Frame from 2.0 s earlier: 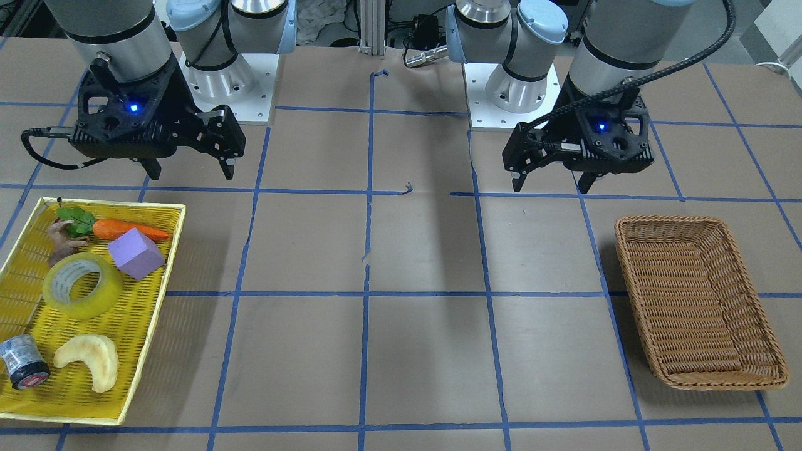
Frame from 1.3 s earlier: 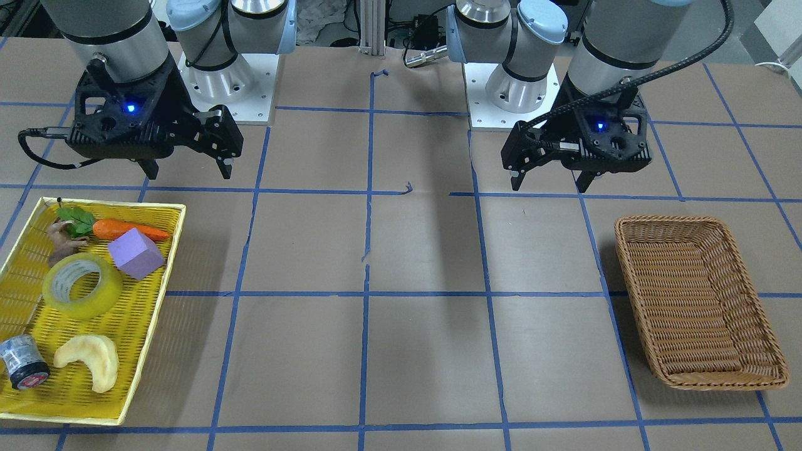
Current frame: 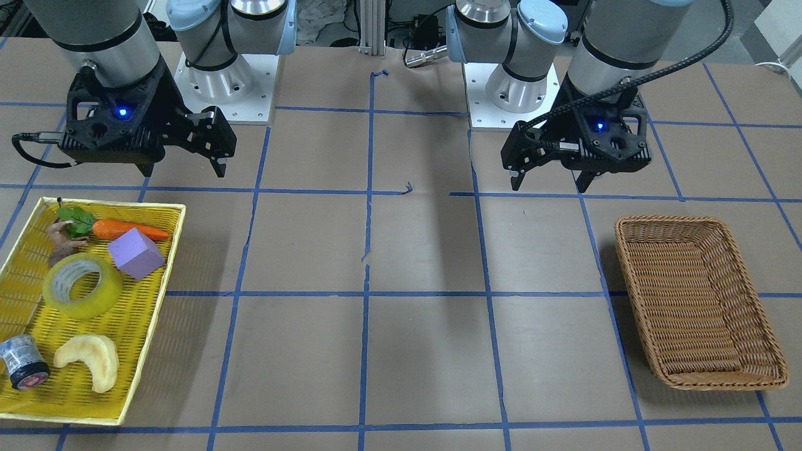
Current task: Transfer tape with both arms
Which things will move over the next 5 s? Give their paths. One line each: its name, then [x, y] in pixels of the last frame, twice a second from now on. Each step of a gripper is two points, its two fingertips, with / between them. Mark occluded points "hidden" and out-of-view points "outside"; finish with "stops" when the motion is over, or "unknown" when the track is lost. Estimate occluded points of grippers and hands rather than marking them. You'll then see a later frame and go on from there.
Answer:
yellow tape roll: [83, 286] [83, 286] [83, 286] [83, 286] [83, 286] [73, 289] [61, 293] [131, 295] [257, 295] [372, 295] [369, 281]
robot's right gripper: [219, 172]/[153, 172] [152, 199]/[84, 198] [65, 238]/[1, 249] [65, 276]/[9, 293] [76, 283]/[35, 296] [61, 289]/[49, 293] [24, 299]/[10, 302] [117, 300]/[102, 302] [287, 297]/[274, 296] [351, 290]/[340, 290] [347, 259]/[336, 259]

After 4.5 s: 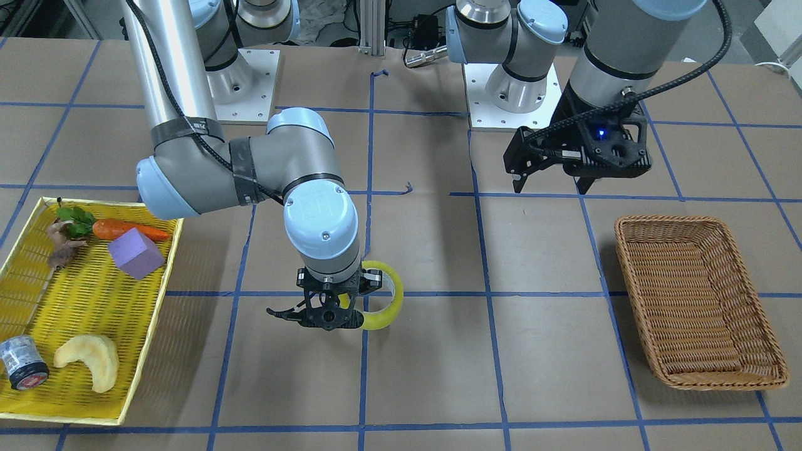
yellow tape roll: [372, 296] [369, 282] [366, 269] [364, 255] [363, 254] [363, 254] [363, 254] [363, 254] [363, 254] [367, 255] [410, 257]
robot's left gripper: [577, 189]/[519, 189] [576, 189]/[518, 189] [576, 190]/[518, 189] [576, 190]/[518, 189] [567, 190]/[509, 188] [487, 181]/[433, 183] [424, 194]/[376, 196] [416, 221]/[370, 222] [410, 247]/[367, 249] [408, 259]/[366, 261] [396, 262]/[381, 263]
robot's right gripper: [349, 291]/[338, 291] [347, 261]/[337, 261] [346, 251]/[336, 251] [350, 255]/[315, 255] [299, 230]/[242, 228] [213, 182]/[147, 181] [204, 167]/[138, 166] stops

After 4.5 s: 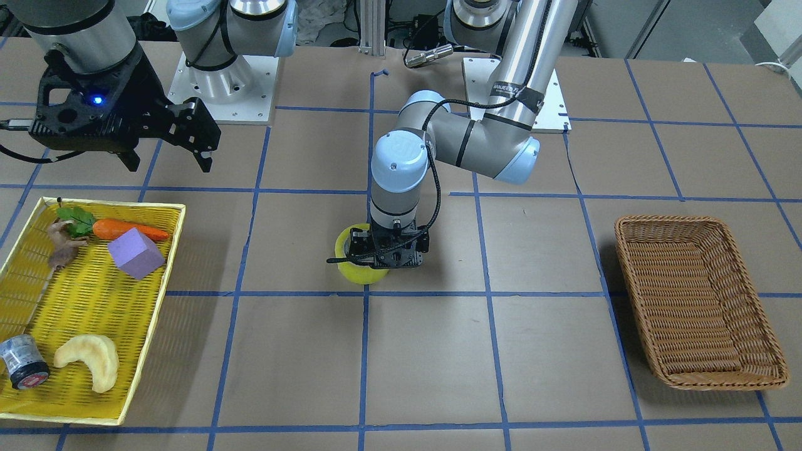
yellow tape roll: [363, 254] [407, 257] [450, 259] [493, 262] [601, 256] [685, 255] [687, 273] [688, 281] stops
robot's left gripper: [408, 259]/[366, 261] [397, 262]/[379, 263] [423, 263]/[412, 263] [519, 262]/[508, 262] [636, 260]/[625, 261] [718, 250]/[707, 250] [722, 267]/[712, 267] [739, 279]/[706, 282] [737, 270]/[688, 276] [659, 246]/[607, 248] [588, 219]/[531, 218]

